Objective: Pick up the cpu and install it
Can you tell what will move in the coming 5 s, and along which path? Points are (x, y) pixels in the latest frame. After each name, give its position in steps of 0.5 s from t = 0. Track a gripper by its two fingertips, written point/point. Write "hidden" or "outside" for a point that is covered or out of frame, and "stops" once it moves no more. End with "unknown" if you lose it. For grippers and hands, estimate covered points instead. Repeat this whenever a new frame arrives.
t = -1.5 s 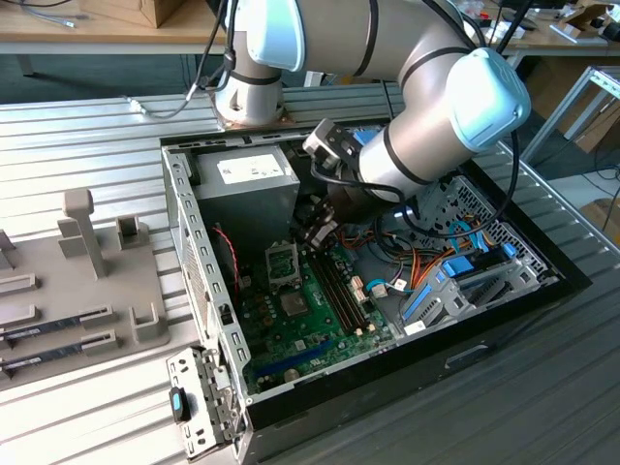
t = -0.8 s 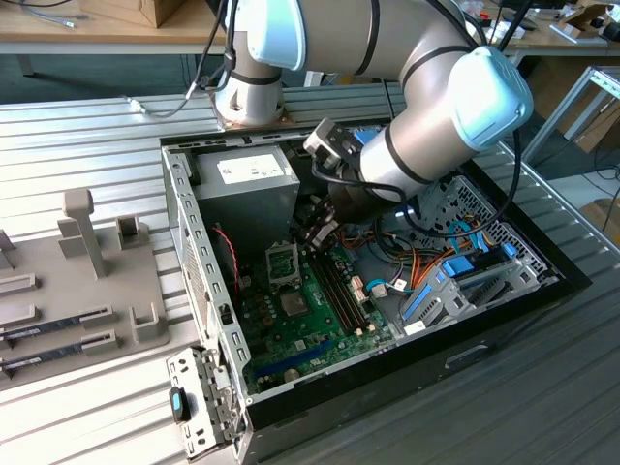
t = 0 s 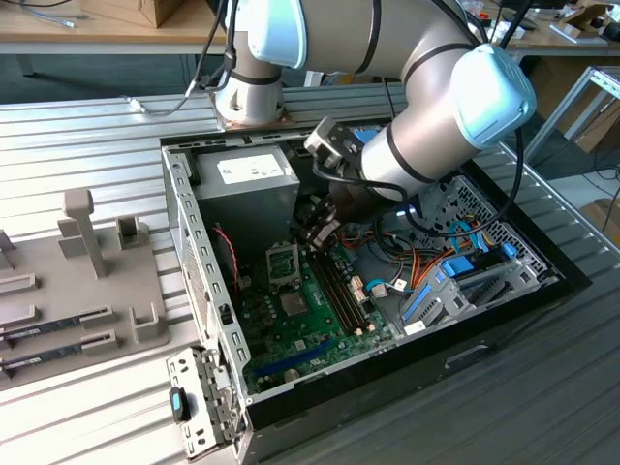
gripper: (299, 239)/(299, 240) (300, 240)/(300, 240) (301, 241)/(301, 241) (302, 241)/(302, 242) (303, 242)/(302, 243) (303, 244)/(303, 244) (304, 245)/(304, 245) (305, 247)/(305, 247) (307, 250)/(307, 250) stops

